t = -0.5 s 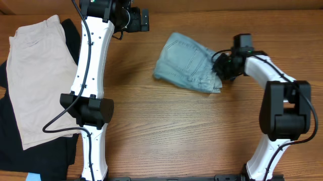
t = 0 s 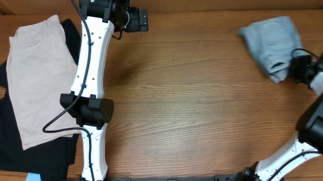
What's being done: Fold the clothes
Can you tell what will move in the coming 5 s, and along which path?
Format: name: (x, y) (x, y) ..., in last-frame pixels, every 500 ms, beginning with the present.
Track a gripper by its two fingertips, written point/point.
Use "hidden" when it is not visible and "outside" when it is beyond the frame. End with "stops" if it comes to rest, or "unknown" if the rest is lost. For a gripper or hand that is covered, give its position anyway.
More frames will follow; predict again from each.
folded blue denim shorts: (274, 46) (276, 45) (278, 44) stops
robot's right gripper: (293, 62)/(293, 63) (294, 55)/(294, 55) (288, 48)/(292, 69) (319, 36)/outside (291, 62)/(312, 80) (282, 62)/(304, 77) (244, 78)/(271, 80) (225, 102)/(248, 100) (225, 104)/(249, 102) stops

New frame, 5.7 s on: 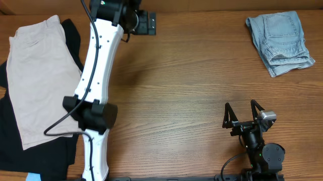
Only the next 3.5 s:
robot's left gripper: (126, 29)/(153, 29) (117, 36)/(145, 37) (94, 80)/(122, 81) (88, 101)/(114, 101) (88, 105)/(116, 108) stops

